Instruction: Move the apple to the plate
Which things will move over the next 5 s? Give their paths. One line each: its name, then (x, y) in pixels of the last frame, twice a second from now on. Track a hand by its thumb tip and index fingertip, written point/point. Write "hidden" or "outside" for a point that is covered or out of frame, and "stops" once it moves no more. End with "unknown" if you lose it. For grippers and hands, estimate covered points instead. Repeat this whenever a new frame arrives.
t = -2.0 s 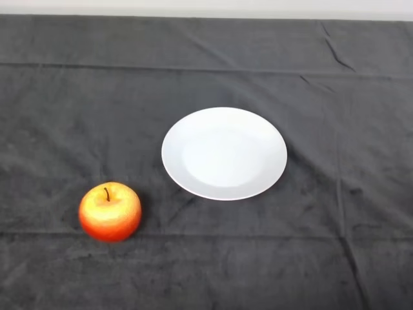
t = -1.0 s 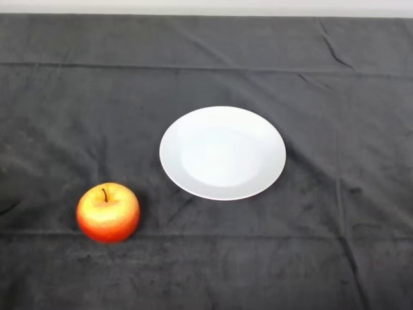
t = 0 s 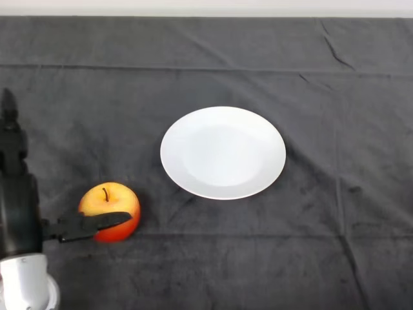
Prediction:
red and yellow apple: (110, 212) (110, 212) (121, 209) (121, 207) (121, 203) (124, 194) (134, 160) (166, 150) (192, 145) (204, 160) (210, 156)
black robot hand: (132, 216)/(6, 88) (161, 222)/(63, 94) (177, 242)/(93, 120) (166, 244)/(107, 128) (160, 226)/(147, 166) (163, 220)/(150, 155) (168, 186)/(161, 121) (201, 178)/(196, 114) (225, 175)/(223, 111) (234, 189)/(235, 127) (239, 187)/(242, 125)

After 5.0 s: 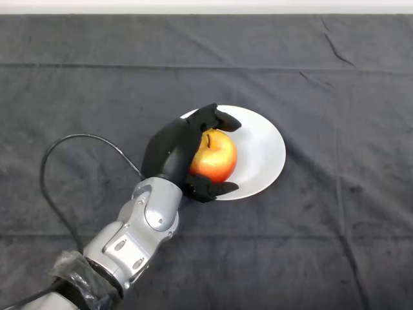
red and yellow apple: (210, 156) (213, 165) (216, 135) (227, 153) (213, 159) (217, 160) (221, 147) (225, 143) (216, 151) (221, 143) (224, 149)
black robot hand: (239, 187)/(242, 125) (241, 196)/(241, 123) (237, 217)/(216, 91) (224, 192)/(196, 60) (186, 161)/(126, 23) (132, 143)/(13, 14) (85, 144)/(0, 26) (26, 149)/(0, 39) outside outside outside

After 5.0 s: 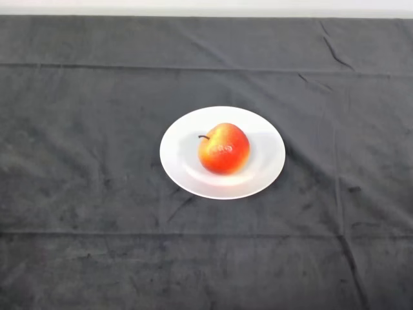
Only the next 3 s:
red and yellow apple: (224, 149) (211, 144) (225, 147) (220, 145) (214, 146) (216, 141) (210, 145)

